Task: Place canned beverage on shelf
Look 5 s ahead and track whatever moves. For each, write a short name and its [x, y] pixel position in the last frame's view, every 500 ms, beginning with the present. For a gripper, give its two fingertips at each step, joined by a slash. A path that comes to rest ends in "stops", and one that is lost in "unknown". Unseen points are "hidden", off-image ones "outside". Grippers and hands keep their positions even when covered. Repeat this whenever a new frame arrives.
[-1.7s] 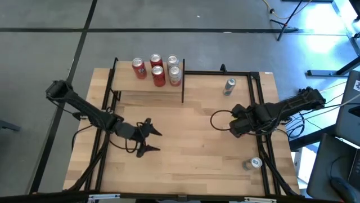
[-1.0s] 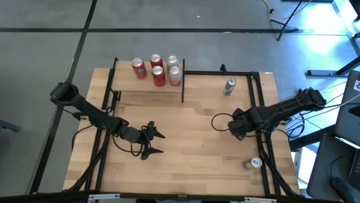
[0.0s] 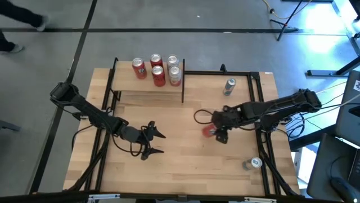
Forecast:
red soda can: [211, 130] hidden hidden [183, 135] [183, 135] [183, 135] [183, 135] [171, 125] [158, 115] [148, 93] [144, 83]
robot's left gripper: [166, 138]/[164, 151] [165, 140]/[163, 152] [164, 139]/[163, 152] [164, 139]/[163, 152] [168, 132]/[168, 145] [182, 127]/[183, 139] [187, 125]/[189, 137] [186, 130]/[187, 139] [166, 113]/[166, 123] [148, 85]/[151, 94] [144, 74]/[147, 82]
robot's right gripper: [215, 132]/[218, 123] [194, 135]/[193, 124] [190, 137]/[188, 128] [190, 139]/[188, 126] [199, 137]/[198, 125] [207, 132]/[206, 122] [207, 134]/[206, 123] [206, 134]/[206, 124] [206, 134]/[206, 124] [205, 132]/[205, 121] [204, 129]/[204, 119]

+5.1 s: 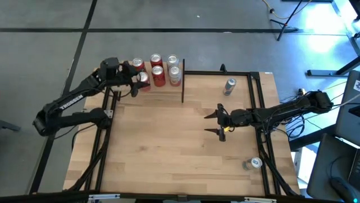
robot's left gripper: [145, 73]/[148, 81] [144, 70]/[147, 78] [143, 67]/[147, 77] [147, 75]/[148, 87] [156, 96]/[155, 109] [158, 108]/[157, 121] stops
robot's right gripper: [204, 129]/[204, 119] [204, 129]/[204, 119] [204, 129]/[204, 119] [204, 129]/[204, 119] [208, 110]/[213, 101] [225, 85]/[233, 80] [229, 81]/[238, 77] [226, 84]/[234, 80] stops

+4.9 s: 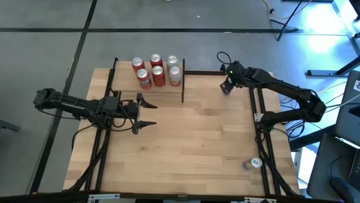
slim teal and silver can: [229, 87] [229, 87] [229, 87] [229, 87] [229, 87] [229, 87] hidden [198, 114] [187, 118] hidden hidden
robot's left gripper: [158, 108]/[157, 122] [158, 108]/[157, 122] [158, 108]/[157, 122] [158, 109]/[157, 122] [158, 109]/[157, 122] [158, 109]/[157, 122] [158, 109]/[157, 122] [160, 110]/[159, 123] [160, 115]/[161, 127] stops
robot's right gripper: [227, 83]/[235, 78] [225, 85]/[233, 80] [225, 85]/[232, 80] [226, 81]/[234, 76] [224, 86]/[235, 79] [223, 87]/[233, 80] [223, 89]/[229, 85] [207, 105]/[211, 99] [187, 122]/[189, 115] [176, 127]/[179, 120] [175, 129]/[178, 120]

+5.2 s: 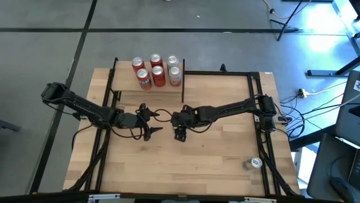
slim teal and silver can: hidden [177, 126] [177, 126] [177, 126] [175, 126] [174, 126] [173, 125] [154, 105] [135, 86] [127, 75] [127, 69]
robot's left gripper: [160, 116]/[163, 127] [162, 119]/[163, 131] [172, 117]/[172, 129] [180, 116]/[179, 128] [179, 117]/[179, 129] [180, 119]/[179, 131] [178, 120]/[177, 127] [153, 103]/[153, 110] [130, 75]/[133, 82] [127, 63]/[131, 69] [125, 58]/[129, 63]
robot's right gripper: [175, 130]/[178, 120] [191, 124]/[194, 113] [198, 124]/[201, 114] [197, 126]/[200, 116] stops

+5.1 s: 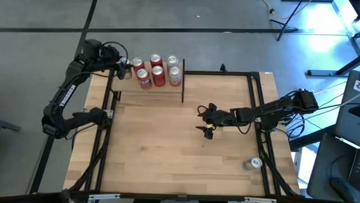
robot's left gripper: [126, 59]/[130, 63] [126, 58]/[130, 63] [126, 58]/[131, 64] [123, 54]/[129, 61] [127, 61]/[129, 70] [141, 84]/[142, 93] [157, 97]/[156, 107] [159, 98]/[158, 108] [159, 98]/[158, 108] [159, 98]/[158, 108] [159, 101]/[158, 111]
robot's right gripper: [196, 126]/[198, 116] [196, 126]/[198, 116] [196, 126]/[198, 116] [196, 126]/[198, 116] [195, 126]/[197, 116] [217, 135]/[220, 124] [242, 153]/[252, 147] [249, 167]/[261, 163] [249, 163]/[261, 159] [251, 167]/[261, 163] [232, 155]/[237, 150]

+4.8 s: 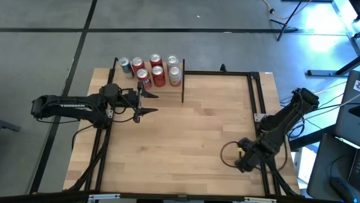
slim silver can: hidden [198, 139] [184, 125] [184, 124] [184, 127] [184, 129] stops
robot's left gripper: [159, 98]/[158, 108] [159, 111]/[156, 121] [157, 114]/[155, 124] [158, 115]/[157, 124] [159, 115]/[157, 125] [159, 115]/[157, 125] [159, 115]/[157, 125] [168, 117]/[167, 126] [178, 114]/[178, 124] [182, 118]/[182, 127] [183, 115]/[182, 130]
robot's right gripper: [248, 165]/[254, 161] [209, 142]/[211, 134] [195, 126]/[196, 118] [193, 125]/[192, 117] [199, 127]/[199, 119] [194, 129]/[194, 122] [193, 134]/[193, 119] [199, 133]/[200, 120] [202, 120]/[204, 107] [203, 122]/[203, 109] [202, 123]/[203, 111]

